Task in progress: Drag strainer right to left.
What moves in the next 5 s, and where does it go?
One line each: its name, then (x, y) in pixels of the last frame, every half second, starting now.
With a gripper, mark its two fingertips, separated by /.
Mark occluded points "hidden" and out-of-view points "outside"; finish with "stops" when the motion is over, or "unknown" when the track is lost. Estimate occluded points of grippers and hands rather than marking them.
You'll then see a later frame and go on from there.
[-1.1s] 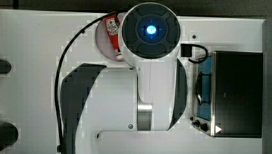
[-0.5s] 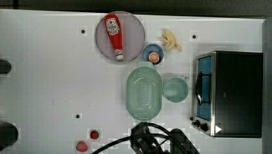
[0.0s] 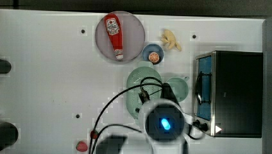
green oval strainer: (144, 94) (144, 94) (144, 94) (142, 93) (136, 92) (126, 90) (115, 90) (100, 90) (84, 88) (69, 87) (56, 90)
gripper: (156, 125)/(145, 102) (141, 113)/(135, 93) (138, 101)/(136, 83) (135, 105)/(134, 88) (127, 101)/(125, 84) (116, 101)/(115, 85) (102, 98)/(101, 81) (89, 101)/(89, 84) (70, 97)/(70, 79) (59, 96)/(59, 79) (53, 99)/(54, 83)

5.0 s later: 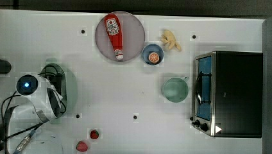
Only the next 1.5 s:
green oval strainer: (55, 90) (55, 89) (63, 90) (63, 90)
gripper: (52, 99)/(53, 83) (48, 99)/(48, 82) (53, 101)/(50, 82) (84, 64)/(70, 39)

